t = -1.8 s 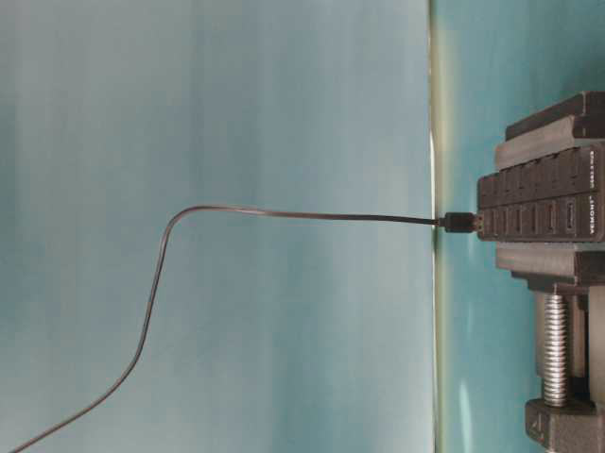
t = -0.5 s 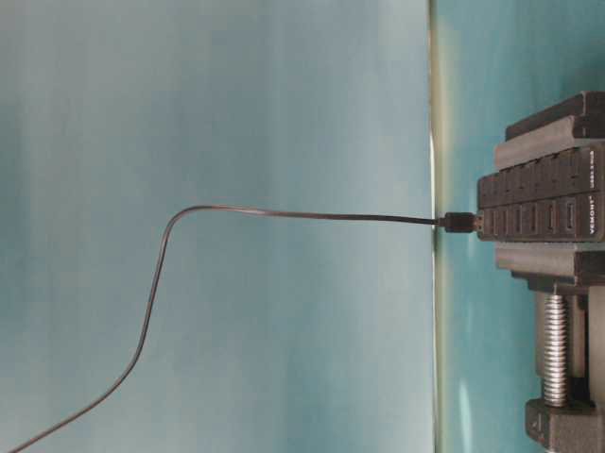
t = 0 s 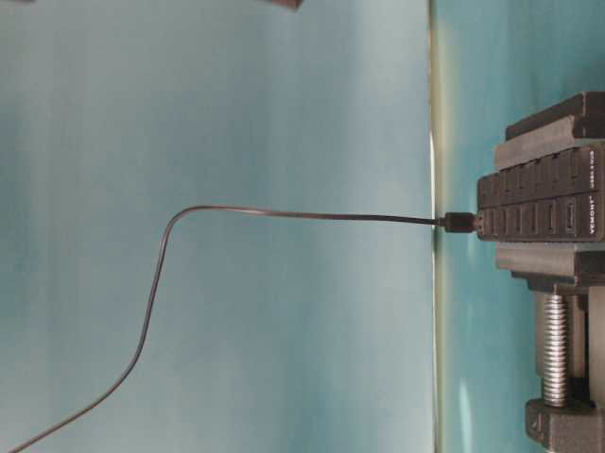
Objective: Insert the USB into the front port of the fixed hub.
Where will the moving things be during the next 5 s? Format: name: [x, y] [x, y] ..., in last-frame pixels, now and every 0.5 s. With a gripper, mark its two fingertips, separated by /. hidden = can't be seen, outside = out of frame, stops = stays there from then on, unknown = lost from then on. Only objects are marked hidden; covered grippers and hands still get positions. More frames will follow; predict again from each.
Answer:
robot's right gripper: outside [328, 98]/[328, 98] [363, 164]/[363, 164] [376, 187]/[376, 187] [379, 197]/[377, 198] [404, 203]/[369, 212] [434, 214]/[396, 221] [459, 225]/[420, 229] [458, 230]/[420, 233] [468, 228]/[430, 231] [455, 231]/[437, 232]

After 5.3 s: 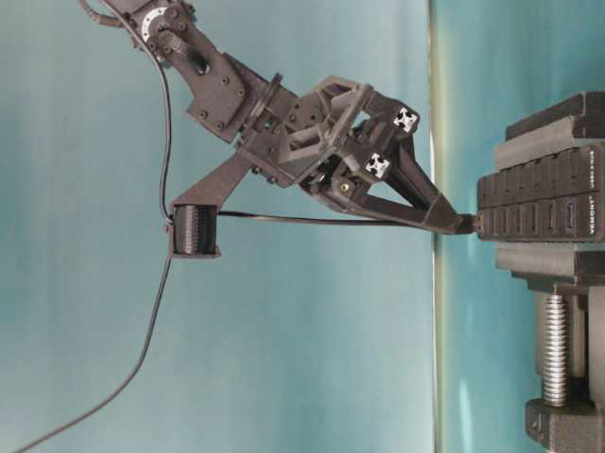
black USB cable plug: [460, 224] [455, 224] [426, 222] [403, 214] [423, 213] [419, 219] [442, 223] [472, 226] [502, 226] [523, 221] [527, 220]
robot's right gripper: [447, 233]/[441, 233] [445, 235]/[439, 235] [401, 227]/[396, 227] [378, 223]/[374, 223] [401, 218]/[396, 218] [394, 226]/[390, 225] [409, 230]/[404, 231] [455, 239]/[449, 240] [479, 240]/[472, 240] [504, 230]/[496, 232] [507, 231]/[499, 232]

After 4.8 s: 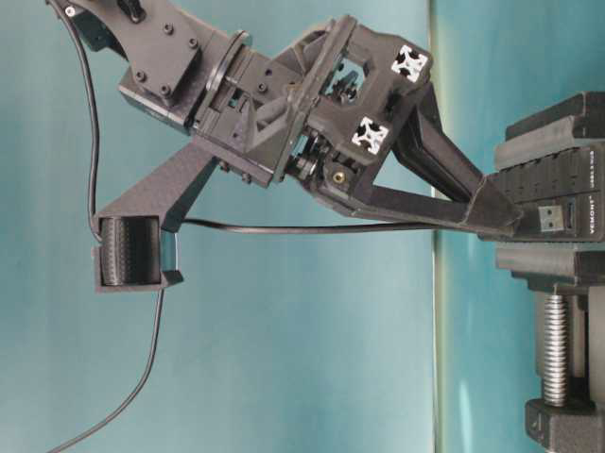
black USB cable plug: [526, 221] [528, 219] [532, 217] [536, 216] [541, 215] [543, 214] [546, 216] [555, 214] stops
robot's right gripper: [502, 236]/[494, 236] [509, 230]/[501, 231] [510, 230]/[503, 231] [510, 233]/[503, 233] [522, 226]/[514, 227] [524, 224]/[516, 225] [536, 224]/[527, 225] [552, 208]/[545, 209] [557, 208]/[549, 209] [554, 209]/[544, 210] [546, 223]/[500, 226]

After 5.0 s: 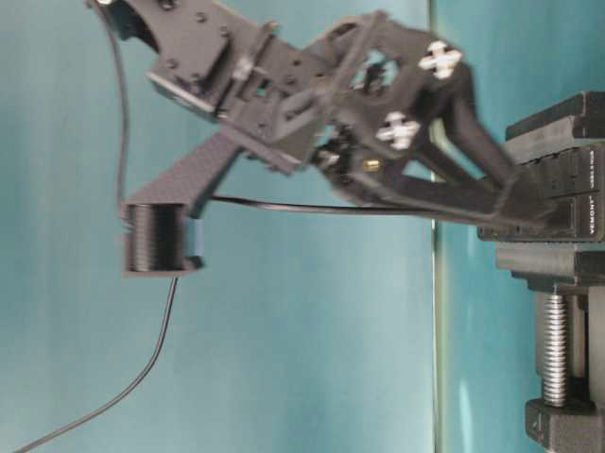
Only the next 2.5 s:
robot's right gripper: [538, 225]/[494, 228] [520, 227]/[478, 229] [523, 226]/[480, 229] [525, 203]/[480, 211] [486, 168]/[449, 183] [466, 139]/[433, 157]

